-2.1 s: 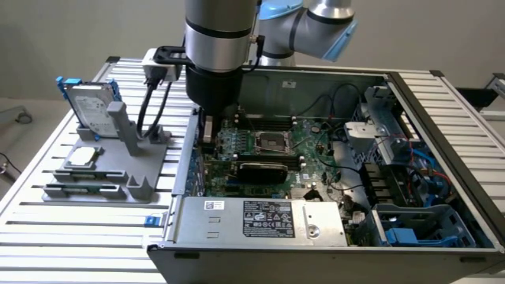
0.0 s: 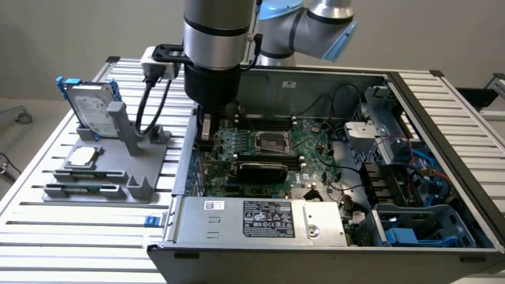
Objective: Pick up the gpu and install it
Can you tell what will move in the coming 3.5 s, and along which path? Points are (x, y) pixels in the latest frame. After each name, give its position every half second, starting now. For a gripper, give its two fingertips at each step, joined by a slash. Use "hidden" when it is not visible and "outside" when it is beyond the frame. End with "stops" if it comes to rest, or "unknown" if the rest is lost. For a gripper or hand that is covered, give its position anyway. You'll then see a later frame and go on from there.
gripper: (206, 149)/(206, 149) (206, 149)/(206, 150) (206, 150)/(206, 150) (206, 147)/(206, 147) (210, 145)/(210, 145) (223, 145)/(223, 145) (233, 145)/(233, 145) (242, 145)/(242, 145)

